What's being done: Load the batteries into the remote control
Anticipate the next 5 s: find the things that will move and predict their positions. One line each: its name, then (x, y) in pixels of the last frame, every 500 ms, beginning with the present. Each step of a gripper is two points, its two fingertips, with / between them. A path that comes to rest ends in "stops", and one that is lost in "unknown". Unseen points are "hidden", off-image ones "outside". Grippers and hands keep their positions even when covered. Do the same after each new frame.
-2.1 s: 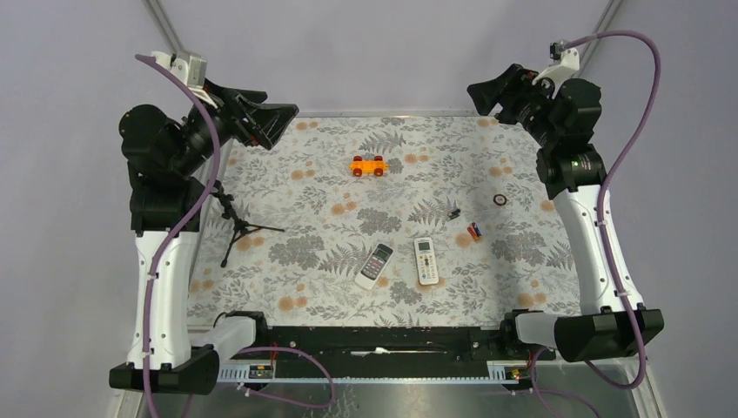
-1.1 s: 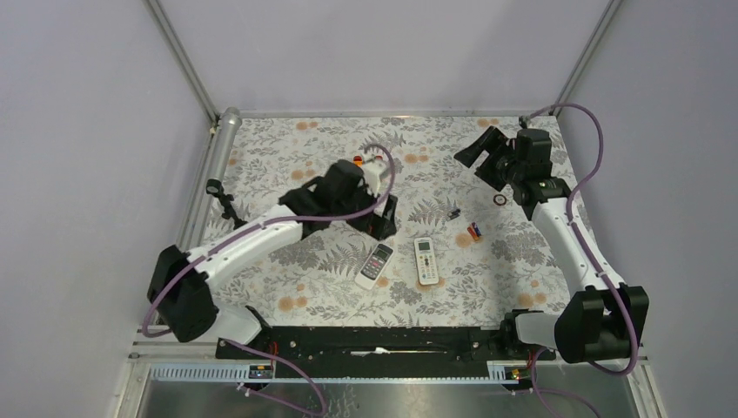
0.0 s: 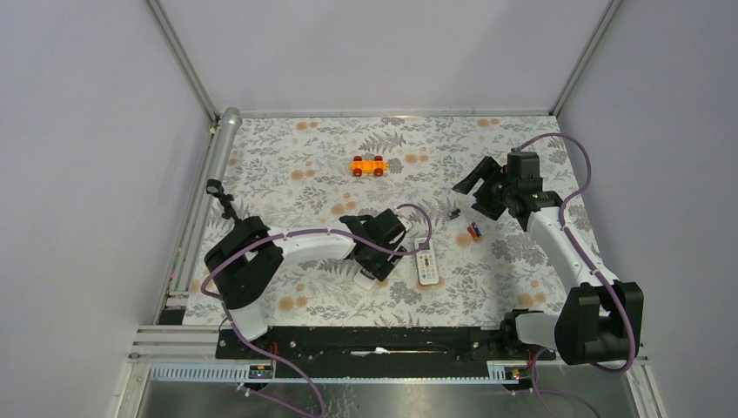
white remote with dark keypad: (374, 266) (371, 240) (371, 160) (379, 130) (391, 120) (386, 121) (381, 130) (379, 138) (368, 129) (360, 117) (360, 113)
robot's left gripper: (365, 260)/(383, 275) (367, 257)/(381, 267) (369, 163)/(384, 162) (391, 122)/(397, 116) (393, 125)/(395, 117) (388, 125)/(394, 113) (371, 129)/(388, 116) (378, 141)/(382, 138) (363, 125)/(365, 123) (356, 101)/(357, 98) (357, 101)/(358, 98)
robot's right gripper: (454, 188)/(472, 204) (454, 190)/(473, 206) (440, 169)/(454, 184) (397, 144)/(403, 151) (391, 137)/(389, 145) (384, 139)/(384, 145) (368, 156)/(381, 155) (374, 169)/(390, 164) (381, 144)/(397, 150) (378, 122)/(381, 140) (369, 119)/(370, 132)

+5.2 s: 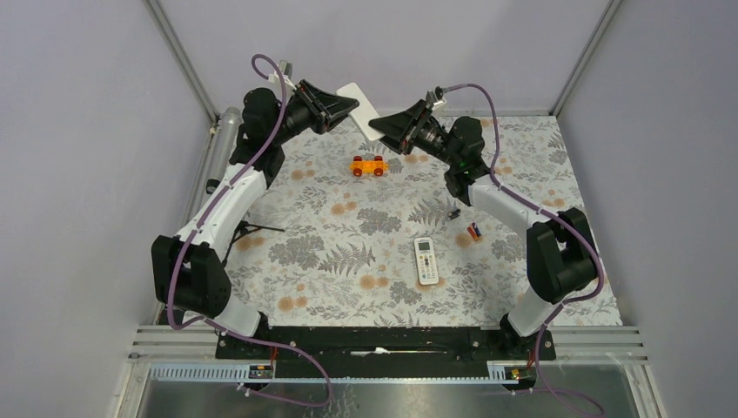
white remote with dark keypad: (360, 112) (359, 113) (357, 112) (355, 115) (358, 119) (359, 121) (354, 123) (352, 125) (352, 129) stops
white battery cover: (371, 130) (371, 130) (369, 130) (368, 132) (370, 136) (371, 139) (368, 139) (367, 144) (366, 147) stops
robot's left gripper: (357, 104)/(358, 101) (356, 107)/(357, 103) (351, 105)/(351, 102) (351, 105)/(352, 101) (354, 113)/(354, 109) (353, 111)/(354, 107) (348, 116)/(348, 112) (346, 118)/(347, 115) (346, 119)/(347, 116) (346, 124)/(348, 122) (346, 125)/(348, 123)
robot's right gripper: (369, 123)/(369, 129) (371, 131)/(371, 134) (366, 124)/(364, 139) (365, 121)/(363, 133) (367, 135)/(367, 138) (367, 133)/(367, 140) (366, 128)/(367, 144) (367, 134)/(369, 152) (366, 136)/(367, 150) (365, 149)/(366, 154) (365, 150)/(366, 157)

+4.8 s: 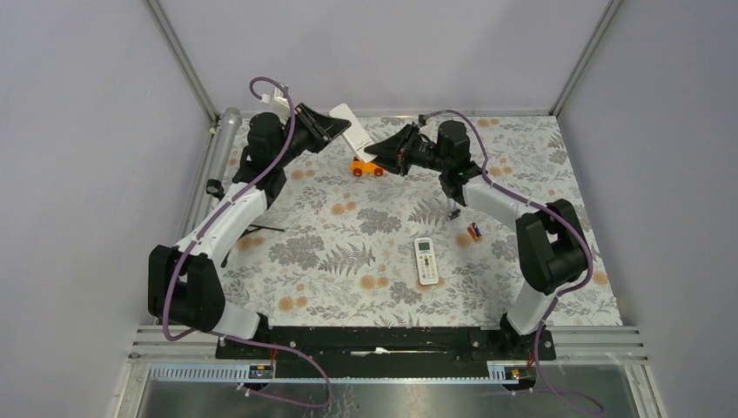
white remote with dark keypad: (353, 133) (353, 134) (345, 137) (342, 140) (340, 142) (342, 123) (344, 115) (343, 123) (344, 133) (333, 133) (330, 133)
white battery cover: (366, 151) (364, 154) (359, 155) (374, 176) (393, 227) (395, 234) stops
robot's left gripper: (346, 125)/(348, 122) (345, 125)/(348, 123) (340, 129)/(343, 128) (334, 136)/(338, 134) (335, 133)/(339, 132) (337, 116)/(339, 114) (339, 105)/(339, 103) (346, 115)/(348, 107) (353, 127)/(354, 126) (339, 127)/(340, 128) (338, 126)/(339, 126)
robot's right gripper: (365, 150)/(366, 156) (365, 150)/(365, 158) (365, 153)/(365, 153) (380, 179)/(380, 179) (386, 221)/(398, 226) (371, 162)/(381, 169) (359, 127)/(357, 130) (355, 135)/(354, 135) (358, 142)/(357, 142) (404, 132)/(415, 137) (446, 200)/(461, 205)

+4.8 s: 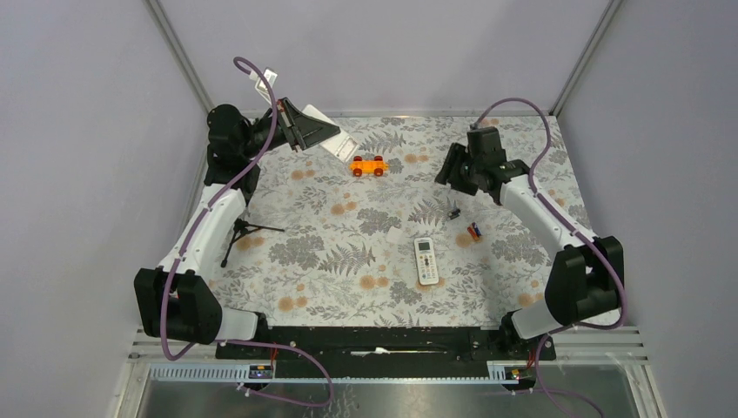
white remote with dark keypad: (330, 133) (330, 133) (330, 130) (331, 129) (332, 129) (333, 128) (332, 127) (333, 124) (343, 121) (358, 118) (367, 118)
orange-red battery: (472, 233) (472, 233) (472, 233) (472, 233) (472, 233) (472, 233) (469, 234) (465, 221) (443, 172) (412, 109) (386, 115)
robot's left gripper: (338, 127)/(339, 127) (338, 125)/(339, 126) (338, 123)/(339, 124) (339, 123)/(340, 123) (340, 122)/(341, 123) (341, 121)/(342, 121) (341, 120)/(342, 120) (340, 117)/(341, 117) (362, 116)/(363, 115) (368, 111)/(368, 109) (375, 111)/(375, 108)
robot's right gripper: (436, 179)/(452, 185) (451, 219)/(466, 221) (458, 226)/(472, 227) (462, 230)/(475, 231) (462, 224)/(482, 225) (465, 233)/(480, 233) (467, 232)/(472, 233) (467, 227)/(468, 227) (435, 159)/(435, 160) (411, 90)/(411, 90) (387, 106)/(387, 106)

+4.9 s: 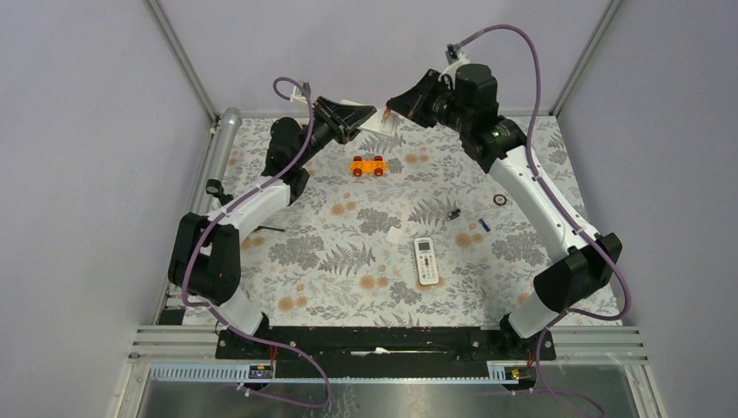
robot's right gripper: (389, 103)/(390, 104) (386, 110)/(386, 110) (391, 113)/(391, 113) (388, 113)/(390, 113) (387, 109)/(395, 111) (388, 105)/(396, 108) (391, 120)/(398, 122) (388, 125)/(394, 126) (389, 121)/(399, 123) (385, 106)/(408, 128) (386, 93)/(392, 124)

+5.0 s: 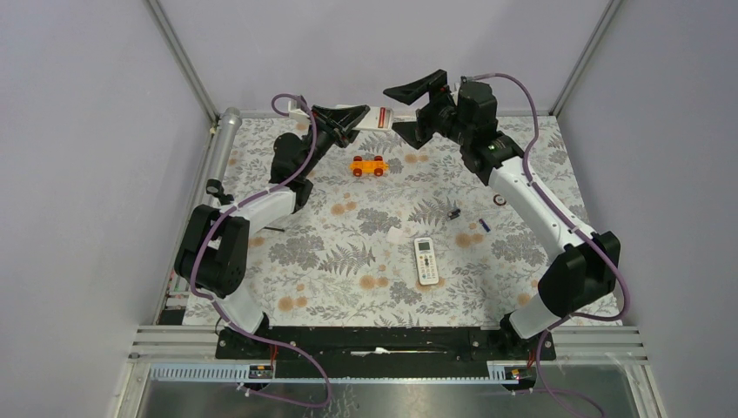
robot's right gripper: (385, 92)/(391, 122) (380, 97)/(382, 121) (380, 103)/(380, 120) (380, 104)/(379, 116) (381, 106)/(381, 115) (382, 110)/(383, 117) (382, 115)/(383, 120) (378, 124)/(383, 134) (378, 109)/(383, 129) (377, 113)/(379, 119) (377, 120)/(379, 122)

